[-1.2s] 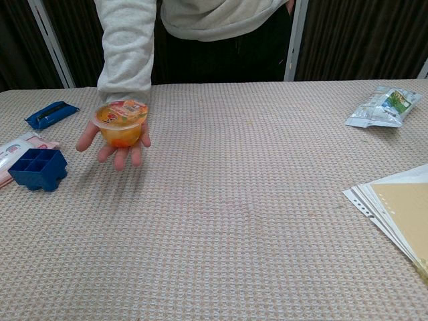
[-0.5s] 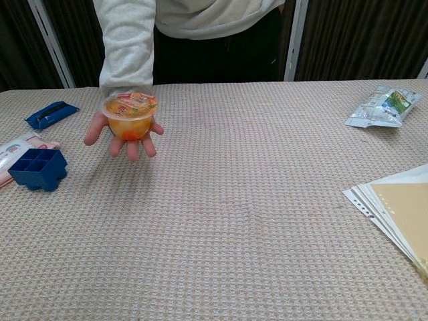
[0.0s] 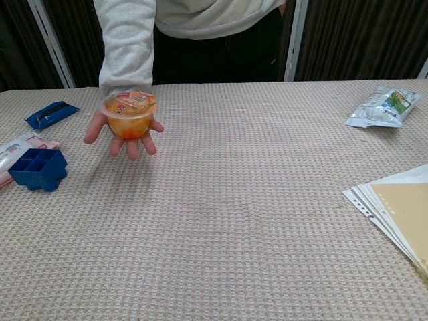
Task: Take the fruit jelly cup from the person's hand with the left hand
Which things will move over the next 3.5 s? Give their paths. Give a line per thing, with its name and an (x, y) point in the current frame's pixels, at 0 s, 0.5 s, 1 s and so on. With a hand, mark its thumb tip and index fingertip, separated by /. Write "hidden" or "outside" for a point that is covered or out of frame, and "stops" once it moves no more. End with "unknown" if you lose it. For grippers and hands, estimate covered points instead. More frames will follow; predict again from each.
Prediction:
orange fruit jelly cup: (129, 114) (129, 114) (127, 113) (131, 107) (136, 95) (116, 80) (32, 140) (48, 190)
five-fingered robot hand: outside (79, 110)/(112, 61) (106, 119)/(136, 74) (125, 117)/(147, 79) (137, 106)/(153, 73) (112, 96)/(135, 55) (20, 162)/(63, 114) (27, 202)/(70, 158)

